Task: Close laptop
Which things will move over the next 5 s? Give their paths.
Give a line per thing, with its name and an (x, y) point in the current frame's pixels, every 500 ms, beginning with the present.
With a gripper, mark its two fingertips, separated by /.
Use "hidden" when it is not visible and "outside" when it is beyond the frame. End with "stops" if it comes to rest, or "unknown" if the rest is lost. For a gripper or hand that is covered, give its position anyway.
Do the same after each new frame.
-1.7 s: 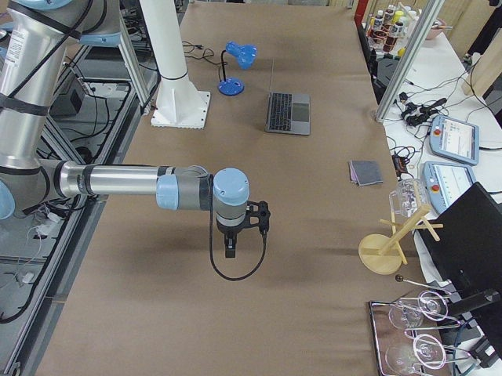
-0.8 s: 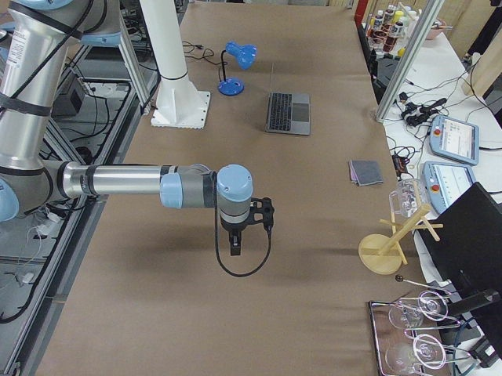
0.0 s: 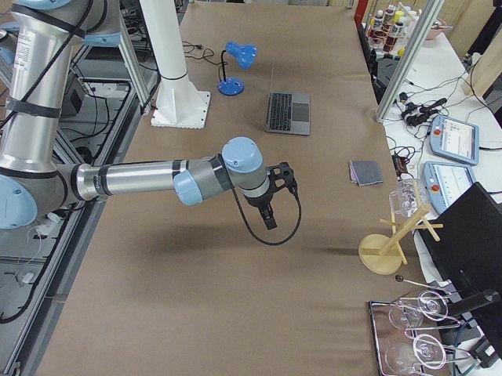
robot's left gripper: outside outside outside/(288, 1) (285, 24)/(281, 23) (276, 38)/(272, 36) (270, 47)/(268, 46) (265, 53)/(265, 53) (264, 56)/(264, 56) (264, 62)/(264, 62) (265, 64)/(265, 64) (267, 67)/(267, 67)
robot's right gripper: (263, 200)/(272, 224) (266, 183)/(273, 208) (265, 147)/(267, 171) (254, 118)/(251, 139) (248, 97)/(243, 113) (241, 92)/(238, 101) (239, 94)/(239, 94) (244, 89)/(244, 89) (251, 89)/(251, 89) (261, 91)/(261, 91) (268, 92)/(268, 92)

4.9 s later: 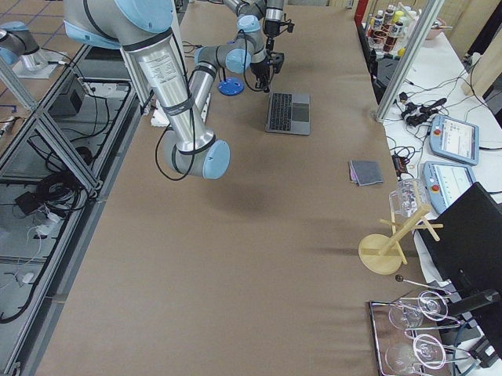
robot's left gripper: (267, 67)/(267, 67) (272, 70)/(272, 70) (283, 73)/(283, 73) (292, 79)/(292, 79) (299, 83)/(299, 83) (304, 86)/(304, 86) (305, 92)/(305, 92) (303, 95)/(303, 95) (306, 81)/(306, 81) (305, 44)/(303, 47) (305, 9)/(299, 17)
robot's right gripper: (267, 92)/(267, 92) (275, 94)/(275, 94) (284, 97)/(284, 97) (291, 100)/(291, 100) (294, 109)/(294, 109) (299, 117)/(299, 117) (300, 123)/(300, 123) (301, 123)/(301, 123) (308, 121)/(308, 121) (313, 136)/(312, 139) (308, 162)/(309, 178)

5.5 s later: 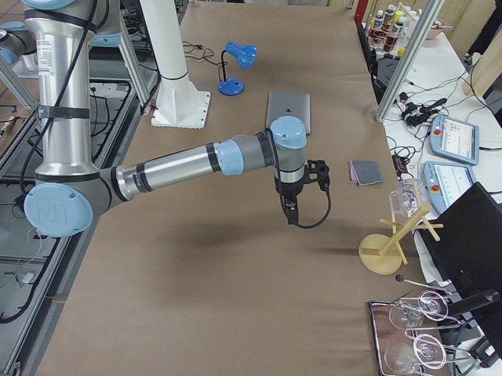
robot's left gripper: outside/(289, 1) outside outside outside outside outside stops
robot's right gripper: (287, 199)/(291, 223) (248, 236)/(249, 264) (230, 249)/(228, 279) (229, 250)/(227, 279) (228, 250)/(225, 279) (226, 251)/(224, 280) (225, 251)/(223, 280) (225, 251)/(222, 280) (225, 251)/(223, 280) (226, 250)/(224, 279) (228, 247)/(226, 276)

